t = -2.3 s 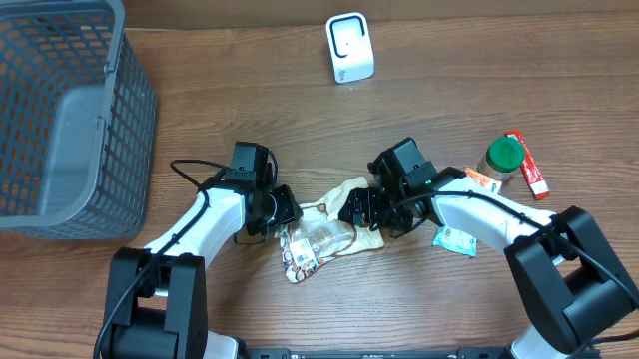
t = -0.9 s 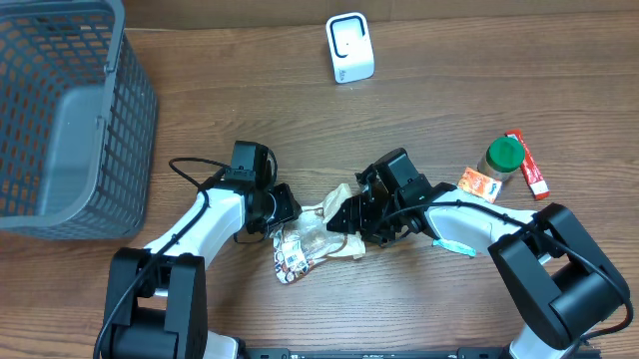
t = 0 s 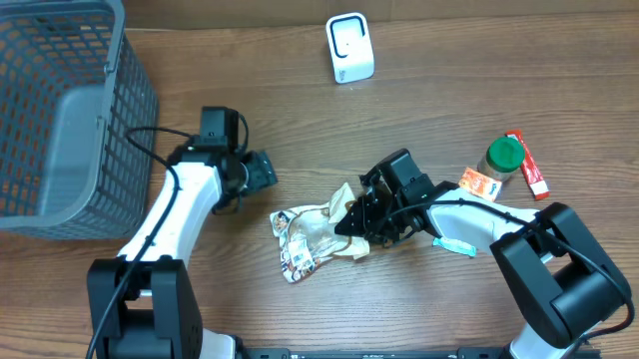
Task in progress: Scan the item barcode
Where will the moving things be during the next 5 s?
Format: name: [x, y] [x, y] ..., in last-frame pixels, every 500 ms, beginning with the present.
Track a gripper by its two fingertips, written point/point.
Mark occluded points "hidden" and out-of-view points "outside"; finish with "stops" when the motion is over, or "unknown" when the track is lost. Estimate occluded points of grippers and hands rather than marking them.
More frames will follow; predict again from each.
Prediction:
cream and brown snack pouch: [318, 233] [337, 220] [357, 201] [360, 196] [351, 159] [362, 55] [351, 9] hidden hidden hidden [329, 12]
robot's left gripper: [237, 187]/[271, 173] [193, 198]/[237, 180] [197, 181]/[242, 172] [205, 177]/[250, 170] stops
robot's right gripper: [336, 234]/[344, 236] [355, 221]/[362, 222] [381, 200]/[388, 200] [382, 200]/[389, 199] [377, 172]/[383, 169] [410, 56]/[421, 46] [388, 18]/[397, 6] outside [351, 5]/outside [351, 18]/[360, 11] [344, 40]/[352, 33]

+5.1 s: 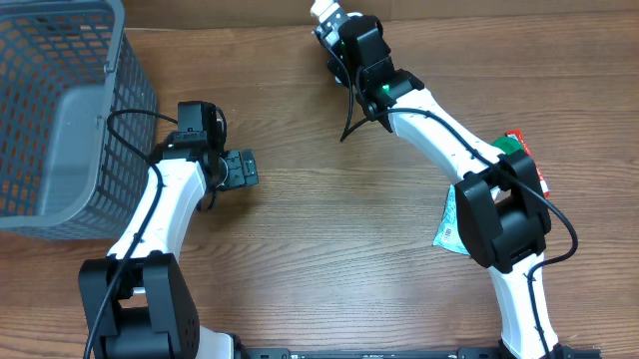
cream and brown snack pouch: [329, 12] [324, 10] [329, 2] [341, 54] [375, 171] [377, 171] [369, 177] stops
robot's right gripper: [341, 45]/[349, 38] [335, 46]/[343, 39] [341, 38]/[350, 32] [364, 74]/[374, 70] [387, 166]/[396, 163] [390, 161]/[425, 149] [386, 162]/[430, 146] stops

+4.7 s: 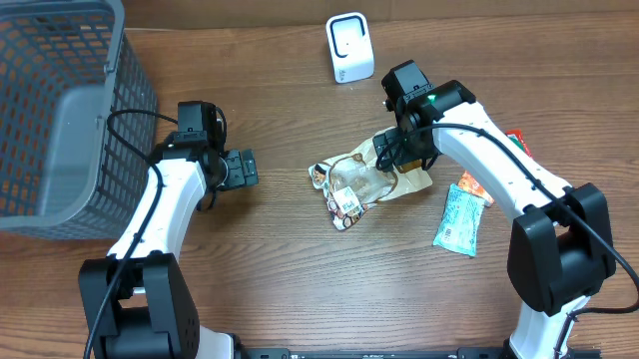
robot's left gripper: [206, 177]/[251, 170] [196, 159]/[244, 152] [146, 147]/[213, 141] [154, 210]/[220, 203] [166, 257]/[229, 251] [175, 225]/[236, 223] [188, 195]/[248, 203] [201, 198]/[256, 205] [207, 205]/[261, 213] stops

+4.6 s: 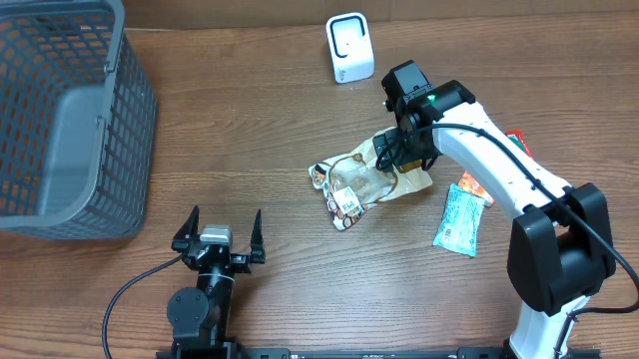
robot's right gripper: [386, 162]/[430, 147] [386, 162]/[430, 147] [386, 162]/[430, 147] [386, 162]/[430, 147] [387, 160]/[431, 145] [419, 121]/[476, 105] [549, 174]/[626, 151] [538, 210]/[610, 191] [524, 233]/[588, 218] [511, 201]/[572, 182] [489, 198]/[545, 183]

